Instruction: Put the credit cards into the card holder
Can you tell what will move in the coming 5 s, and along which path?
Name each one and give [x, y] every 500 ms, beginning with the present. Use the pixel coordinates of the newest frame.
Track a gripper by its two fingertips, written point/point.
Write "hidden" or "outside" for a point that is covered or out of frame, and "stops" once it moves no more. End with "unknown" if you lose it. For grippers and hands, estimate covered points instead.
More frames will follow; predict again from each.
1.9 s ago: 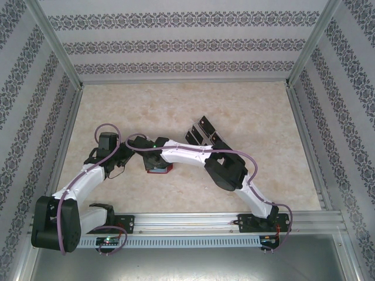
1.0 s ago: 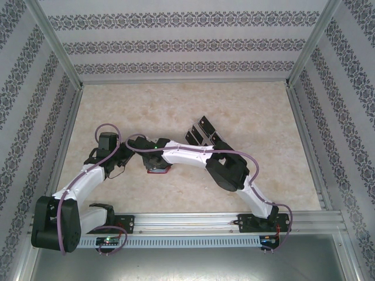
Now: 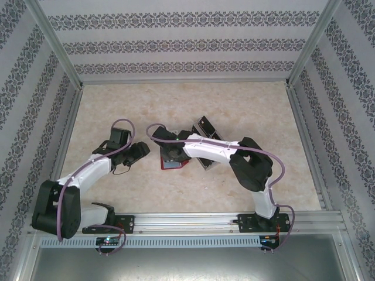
red card holder: [175, 159] [177, 158] [178, 158] [178, 157] [176, 159] [177, 159] [180, 159] [184, 159] [184, 159] [184, 159] [174, 157]
robot's left gripper: [138, 157]/[147, 151] [152, 158]/[162, 154] [158, 160]/[168, 157] [160, 159]/[171, 156] [156, 161]/[168, 158] [156, 161]/[168, 158] [168, 157]/[180, 155] [173, 159]/[185, 157] [173, 159]/[185, 157] [172, 159]/[184, 157] [153, 152]/[166, 149]
robot's right gripper: [169, 156]/[174, 155] [178, 155]/[183, 154] [188, 153]/[195, 153] [184, 155]/[190, 155] [176, 162]/[182, 162] [185, 153]/[193, 154] [186, 152]/[190, 153] [189, 158]/[193, 159] [191, 161]/[195, 161] [192, 161]/[192, 161] [180, 156]/[181, 157]

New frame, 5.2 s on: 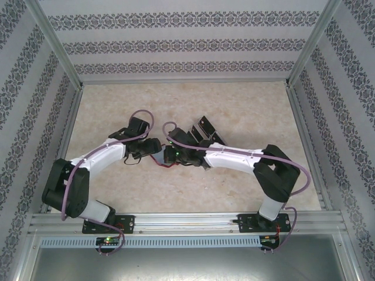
red card holder: [167, 156] [163, 160] [162, 167] [162, 167] stops
robot's left gripper: [145, 152]/[158, 148] [139, 160]/[152, 156] [142, 165]/[155, 161] [145, 167]/[158, 165] [150, 161]/[163, 159] [151, 163]/[164, 161] [151, 163]/[164, 161] [151, 163]/[165, 161] [146, 166]/[161, 164] [140, 173]/[155, 171] [140, 173]/[155, 170]
robot's right gripper: [166, 155]/[167, 156] [163, 162]/[164, 162] [175, 171]/[175, 171] [176, 170]/[177, 170] [177, 169]/[177, 169] [176, 166]/[179, 167] [173, 160]/[175, 161] [174, 167]/[174, 167] [173, 166]/[174, 166] [174, 166]/[174, 166] [176, 167]/[176, 167]

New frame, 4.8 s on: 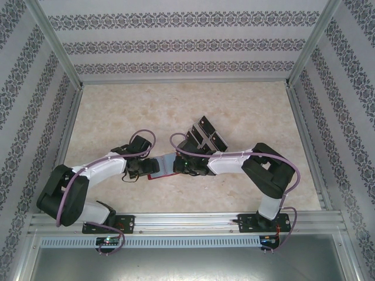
black credit card: [192, 139] [192, 139] [192, 139] hidden [192, 139] [192, 139] [194, 138] [198, 136] stops
robot's left gripper: [140, 173]/[155, 170] [140, 173]/[155, 169] [140, 167]/[155, 164] [141, 154]/[156, 151] [140, 150]/[155, 146] stops
robot's right gripper: [176, 167]/[176, 167] [178, 167]/[179, 168] [173, 164]/[175, 164] [174, 151]/[179, 152] [192, 129]/[201, 130] [187, 137]/[194, 136] [190, 139]/[196, 137] [196, 135]/[203, 134] stops

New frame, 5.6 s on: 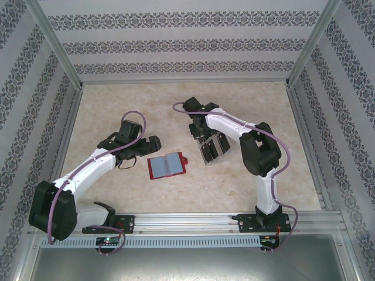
black credit card: [199, 135] [199, 134] [199, 132] [194, 127] [181, 141] [173, 153] [171, 157] [169, 161] [169, 163] stops
robot's left gripper: [138, 151]/[157, 145] [138, 151]/[157, 145] [138, 151]/[157, 145] [138, 151]/[157, 145] [135, 160]/[154, 153] [132, 169]/[151, 163] [131, 174]/[150, 168] stops
robot's right gripper: [201, 134]/[204, 134] [201, 134]/[203, 133] [201, 133]/[201, 133] [199, 124]/[200, 124] [180, 140]/[180, 140] [175, 157]/[175, 157] [172, 158]/[173, 158] [173, 163]/[174, 163] stops

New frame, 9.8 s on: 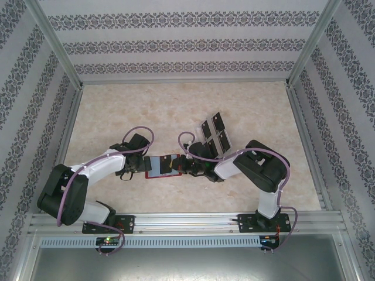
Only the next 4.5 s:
robot's right gripper: [171, 166]/[171, 166] [171, 167]/[171, 167] [170, 167]/[170, 167] [167, 168]/[167, 168] [165, 168]/[167, 169] [165, 168]/[172, 170] [161, 169]/[168, 170] stops

